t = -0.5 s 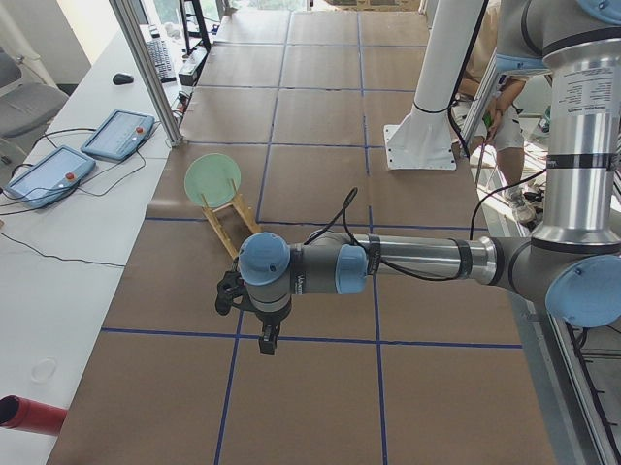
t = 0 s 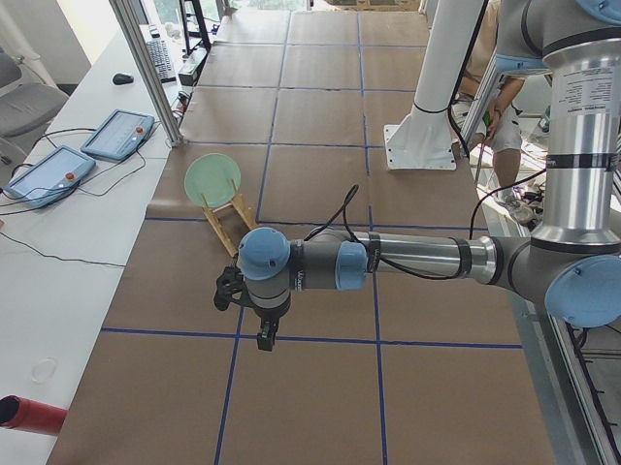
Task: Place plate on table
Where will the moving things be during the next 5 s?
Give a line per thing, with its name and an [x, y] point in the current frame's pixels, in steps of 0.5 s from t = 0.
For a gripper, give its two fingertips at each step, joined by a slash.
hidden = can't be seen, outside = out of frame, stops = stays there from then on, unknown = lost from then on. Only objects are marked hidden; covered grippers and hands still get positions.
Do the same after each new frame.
black robot gripper: [264, 350]/[267, 343] [231, 328]/[235, 321] [201, 305]/[206, 298] [202, 267]/[205, 260] [202, 228]/[205, 222] [203, 193]/[205, 187] [206, 187]/[209, 182] [209, 181]/[214, 176] [210, 178]/[215, 174] [210, 173]/[214, 170] [210, 165]/[214, 162]

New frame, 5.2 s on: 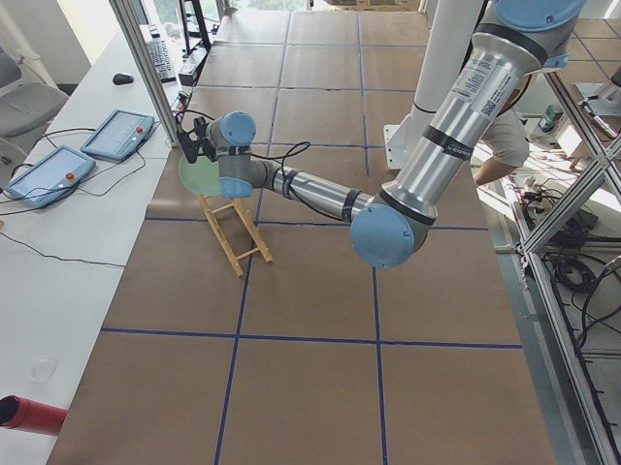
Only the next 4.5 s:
light green plate: [207, 171] [202, 143] [244, 140] [282, 143] [301, 157] [319, 170] [327, 176] stops
black robot gripper: [210, 162]/[213, 159] [207, 132]/[211, 129] [239, 124]/[243, 121] [268, 124]/[273, 121] [281, 139]/[286, 133] [293, 154]/[299, 146] [273, 165]/[276, 158] [235, 188]/[236, 183] [244, 278]/[245, 272] [254, 368]/[255, 360]

